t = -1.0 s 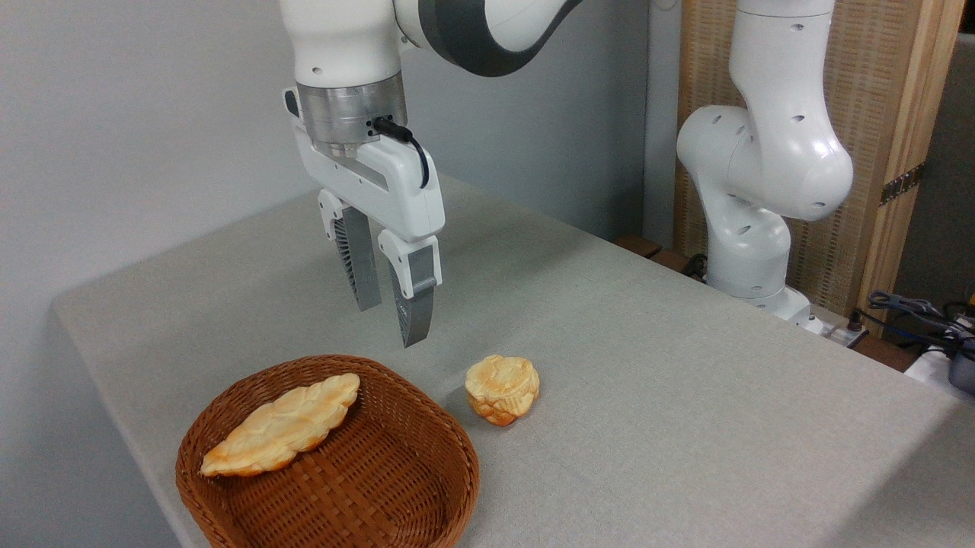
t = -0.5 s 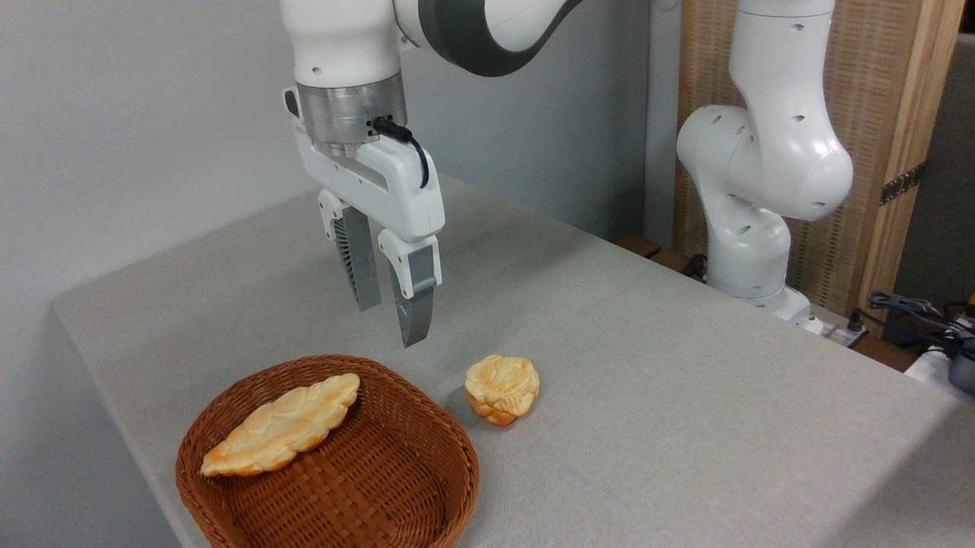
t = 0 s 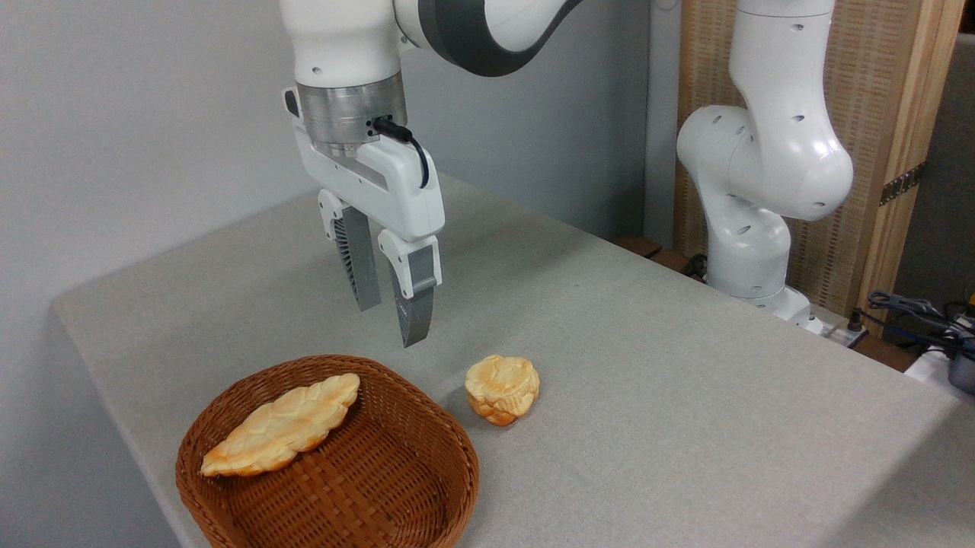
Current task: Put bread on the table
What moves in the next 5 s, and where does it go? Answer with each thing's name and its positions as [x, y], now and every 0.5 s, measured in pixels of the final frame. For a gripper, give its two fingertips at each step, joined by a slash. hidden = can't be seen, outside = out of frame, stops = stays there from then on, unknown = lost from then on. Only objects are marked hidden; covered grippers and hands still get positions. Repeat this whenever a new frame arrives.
robot gripper: [370, 306]/[414, 342] [370, 306]/[414, 343] [370, 307]/[414, 344] [370, 308]/[414, 344] [370, 311]/[414, 346] [366, 308]/[411, 344] [353, 307]/[399, 344] [324, 338]/[368, 377] [284, 388]/[326, 432] [269, 399]/[313, 444] [269, 406]/[313, 450]

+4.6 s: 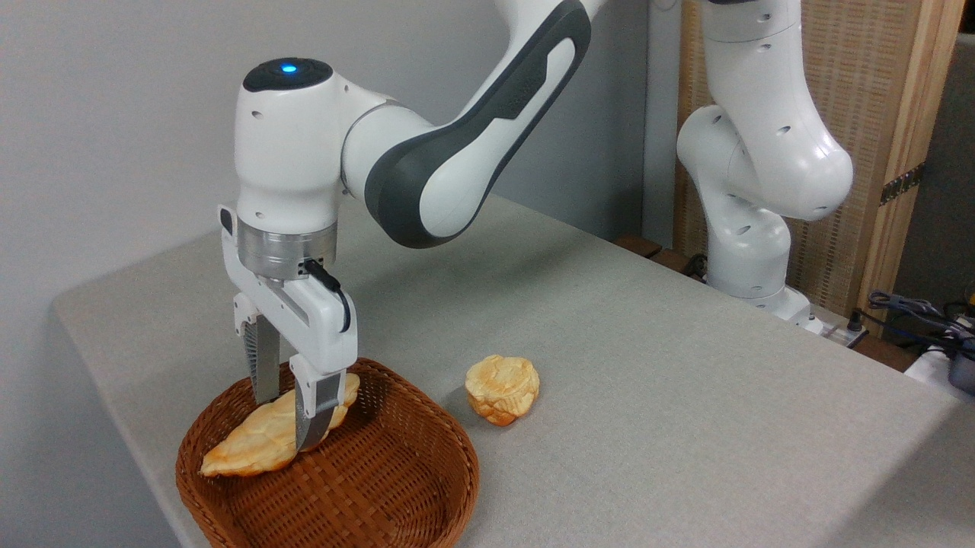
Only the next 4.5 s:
long golden croissant: [283, 426] [283, 426] [283, 426] [283, 429] [273, 417] [304, 374] [367, 314] [427, 294] [433, 298] [457, 310]
robot gripper: [267, 402]/[311, 446] [270, 406]/[313, 451] [273, 411]/[315, 455] [275, 415]/[305, 445] [266, 401]/[292, 427] [297, 356]/[323, 381] [360, 298]/[387, 321] [417, 283]/[445, 304] [424, 289]/[451, 311] [419, 286]/[456, 317]

